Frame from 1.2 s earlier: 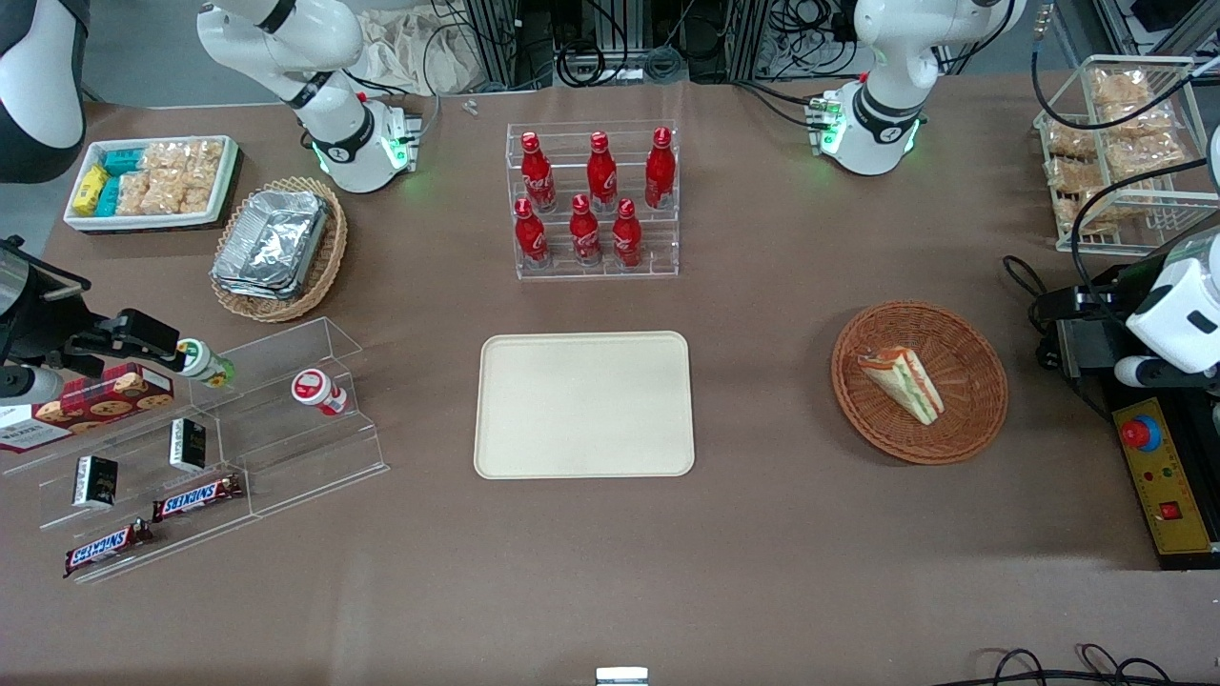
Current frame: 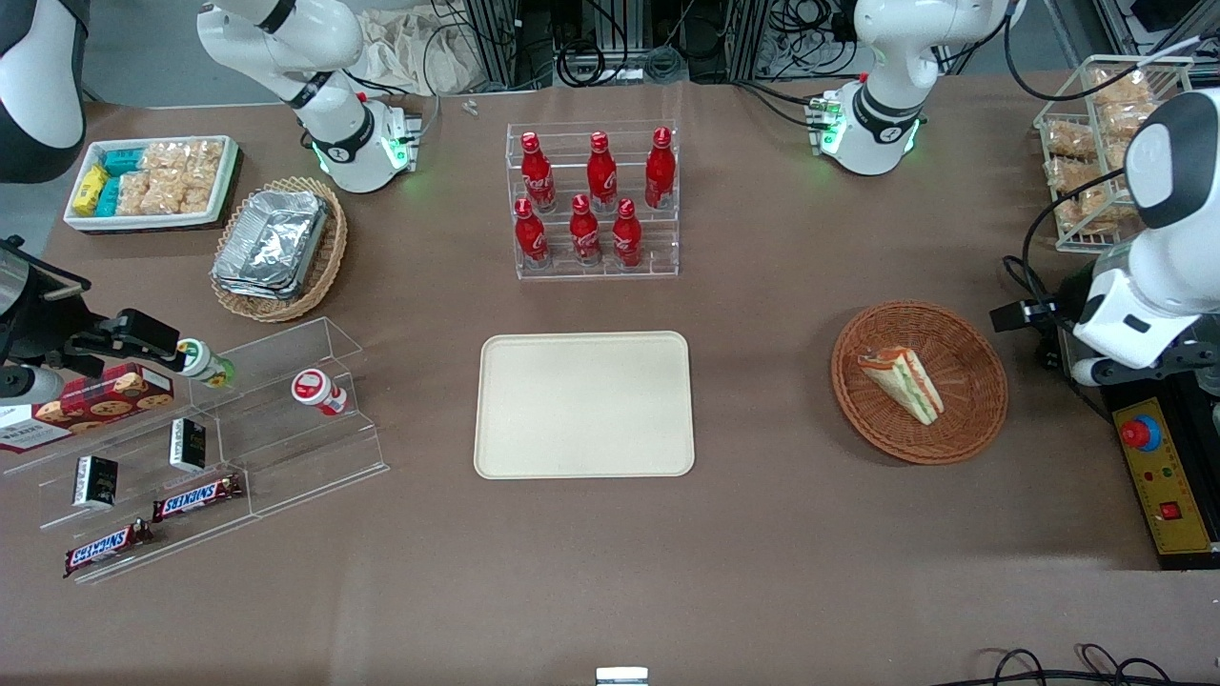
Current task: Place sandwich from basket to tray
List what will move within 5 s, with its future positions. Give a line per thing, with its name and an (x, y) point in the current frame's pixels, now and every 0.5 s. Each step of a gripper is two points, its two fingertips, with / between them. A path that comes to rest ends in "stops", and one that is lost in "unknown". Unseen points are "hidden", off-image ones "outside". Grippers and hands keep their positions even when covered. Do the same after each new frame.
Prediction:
triangular sandwich: (904, 383) (904, 383) (904, 383) (904, 383) (904, 383) (913, 377) (947, 363) (899, 354) (810, 354) (724, 374) (666, 393)
gripper: (997, 327)/(1064, 313) (925, 362)/(977, 335) (900, 379)/(942, 345) (886, 384)/(922, 351) (891, 374)/(910, 357) (906, 361)/(912, 355) (946, 346)/(951, 341) (904, 331)/(910, 327) (797, 305)/(804, 303) (706, 352)/(713, 350) (651, 365)/(658, 365)

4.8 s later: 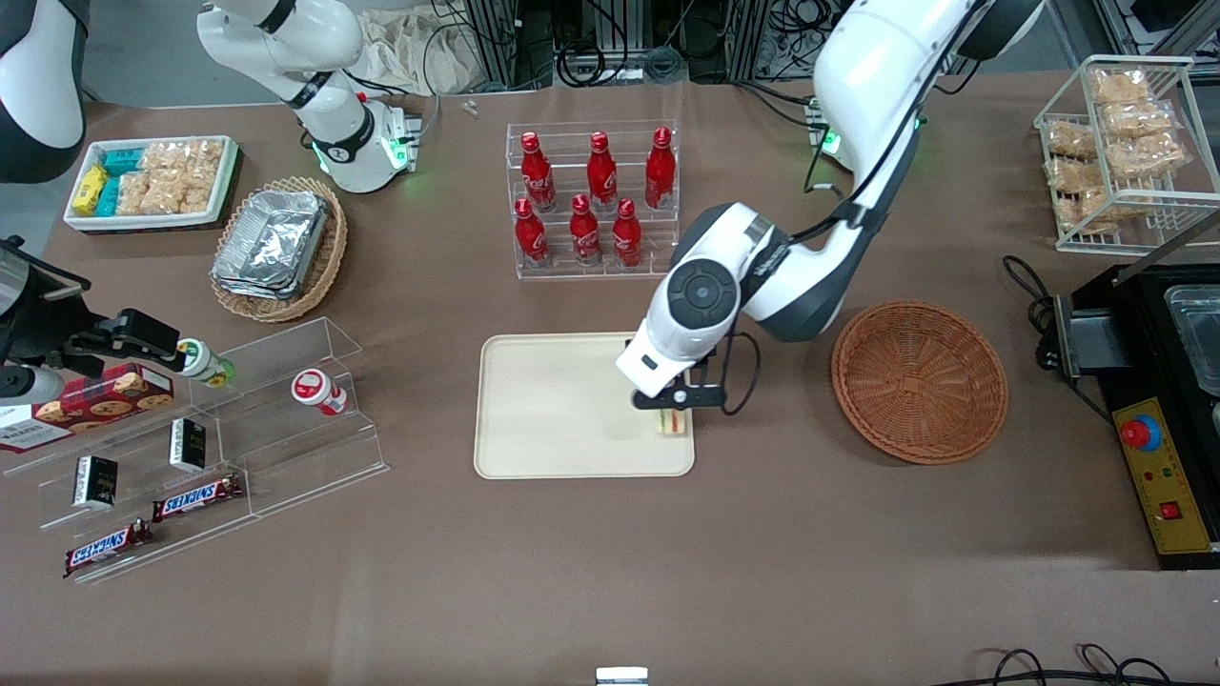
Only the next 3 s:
gripper: (663, 362)/(669, 362) (655, 368)/(660, 369) (644, 369)/(670, 370) (673, 369)/(729, 364) (793, 361)/(856, 346) (934, 344)/(1005, 336) (995, 339)/(1070, 328)

